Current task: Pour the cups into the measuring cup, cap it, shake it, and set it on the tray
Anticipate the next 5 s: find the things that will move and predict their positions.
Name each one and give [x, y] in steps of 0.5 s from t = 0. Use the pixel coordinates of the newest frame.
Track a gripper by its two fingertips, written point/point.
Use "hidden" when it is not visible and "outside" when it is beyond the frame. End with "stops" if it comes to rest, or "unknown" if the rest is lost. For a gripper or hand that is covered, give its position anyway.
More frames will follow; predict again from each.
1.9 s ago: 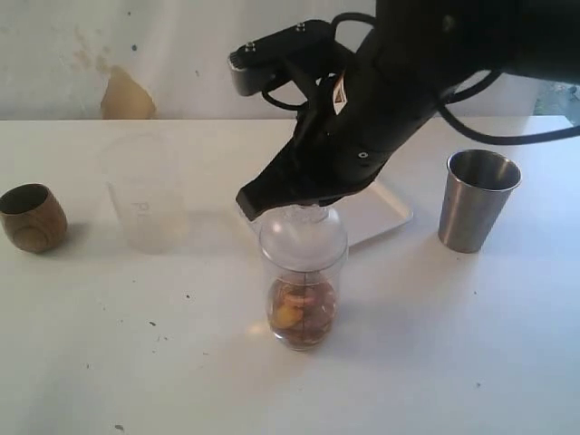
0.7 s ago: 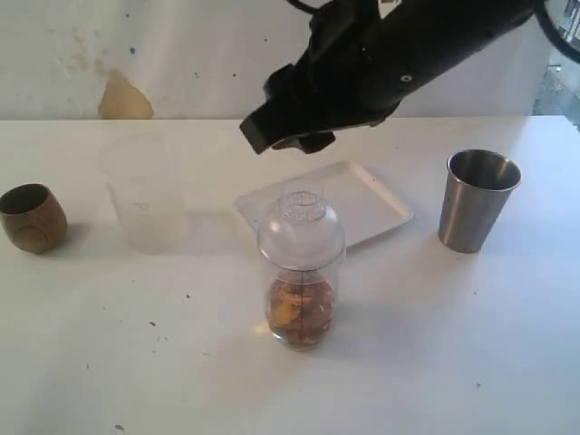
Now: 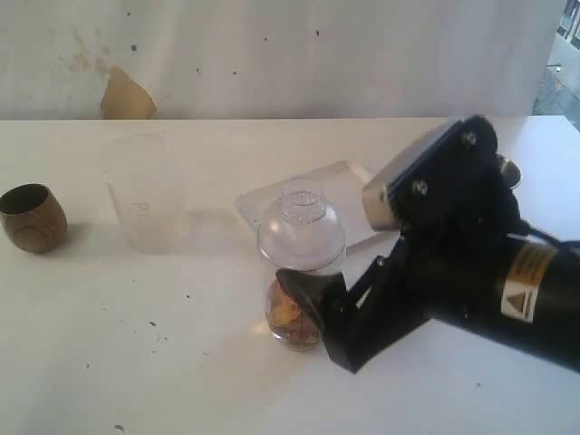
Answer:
clear lidded shaker cup: [302, 265] [302, 265] [302, 265] [298, 261] [297, 259] [297, 258] [296, 258] [300, 254] [282, 242] [254, 204] [274, 173]
robot's right gripper: [284, 269]/[366, 197] [307, 332]/[385, 253] [283, 344]/[356, 278] [256, 317]/[329, 265] [246, 281]/[321, 244] [245, 279]/[320, 242] [242, 265]/[318, 232] [255, 260]/[320, 234] [224, 275]/[288, 235] [196, 213]/[268, 181] [206, 198]/[280, 162]

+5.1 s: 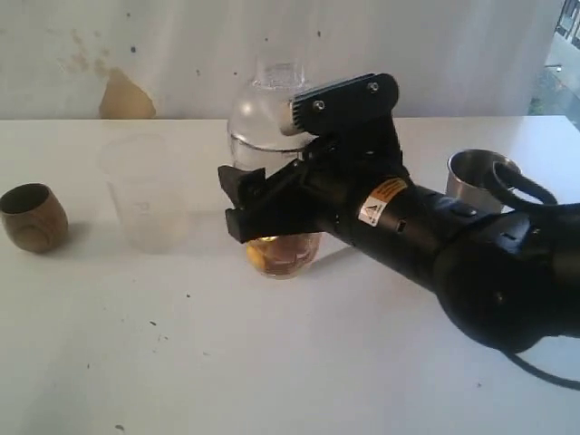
clear lidded shaker cup: [278, 167] [271, 154] [252, 110] [242, 99] [246, 99] [260, 91] [246, 88] [243, 81] [244, 75] [229, 69] [228, 78]
robot's right gripper: [215, 179]/[291, 150] [224, 161]/[296, 130] [220, 120]/[275, 81] [214, 118]/[254, 67] [224, 130]/[244, 70] [253, 113]/[265, 51] [235, 115]/[242, 51] [243, 102]/[245, 37] [241, 105]/[243, 41] [226, 84]/[219, 19] [227, 109]/[217, 49]

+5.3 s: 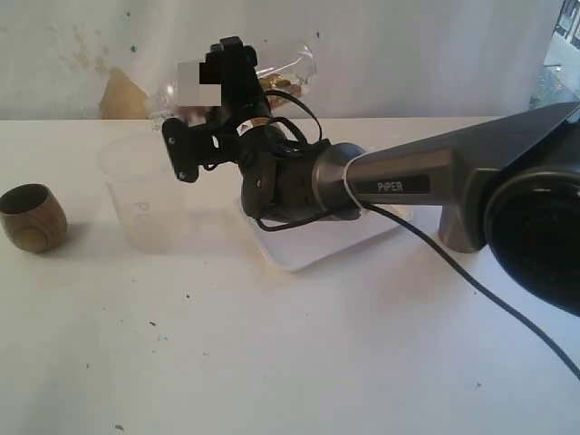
clear lidded shaker cup: [231, 86] [225, 85] [231, 84] [234, 85] [230, 89] [226, 92] [222, 92] [218, 92] stops
robot's right gripper: [230, 106]/[220, 46] [224, 104]/[208, 44] [226, 106]/[211, 47] [241, 110]/[234, 51] [240, 118]/[232, 60] [230, 109]/[215, 53] [224, 111]/[205, 57] [222, 110]/[202, 56] [219, 109]/[197, 56] stops

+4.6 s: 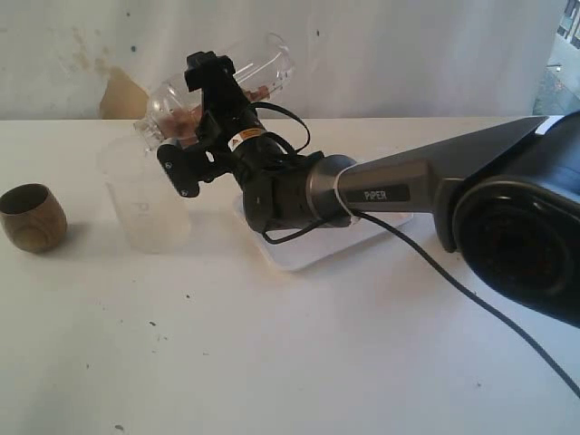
clear lidded shaker cup: [215, 90] [215, 90] [215, 90] [215, 90] [215, 90] [216, 84] [214, 78] [208, 77] [206, 77] [213, 73] [208, 73]
robot's right gripper: [219, 109]/[197, 56] [219, 109]/[197, 56] [219, 109]/[197, 56] [219, 109]/[197, 55] [219, 109]/[197, 55] [218, 107]/[197, 53] [219, 98]/[198, 44] [213, 94]/[189, 42] [204, 95]/[175, 44] [221, 88]/[193, 39] [212, 88]/[180, 41]

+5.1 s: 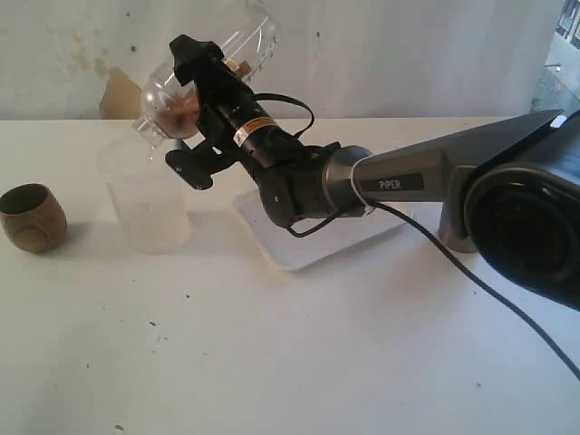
clear lidded shaker cup: [207, 73] [199, 76] [193, 79] [190, 78] [205, 71] [207, 70] [207, 71] [207, 71] [207, 73] [207, 79] [207, 79]
robot's right gripper: [211, 88]/[179, 41] [202, 86]/[167, 42] [193, 87]/[154, 47] [194, 86]/[155, 47] [210, 78]/[174, 38] [210, 79]/[173, 39] [210, 79]/[173, 39] [210, 79]/[173, 39] [210, 79]/[173, 40] [211, 91]/[174, 53] [209, 85]/[173, 48]

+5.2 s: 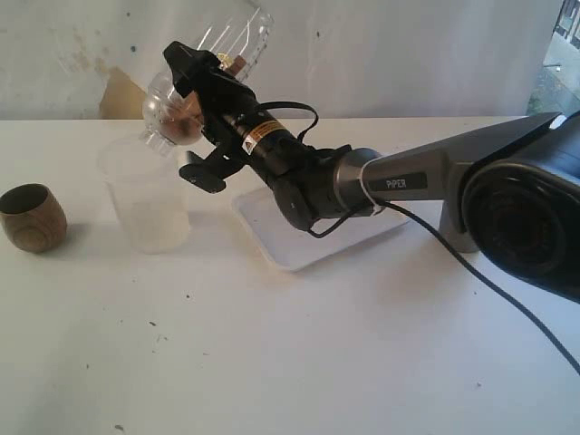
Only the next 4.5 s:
clear lidded shaker cup: [207, 78] [207, 78] [207, 78] [204, 73] [204, 76] [214, 105] [229, 129] [233, 138] [251, 137] [272, 134]
robot's right gripper: [209, 84]/[173, 47] [209, 84]/[173, 47] [209, 84]/[173, 47] [200, 79]/[180, 31] [175, 81]/[191, 23] [194, 121]/[229, 68] [201, 146]/[244, 85] [210, 160]/[252, 98] [210, 160]/[252, 98] [214, 145]/[277, 106]

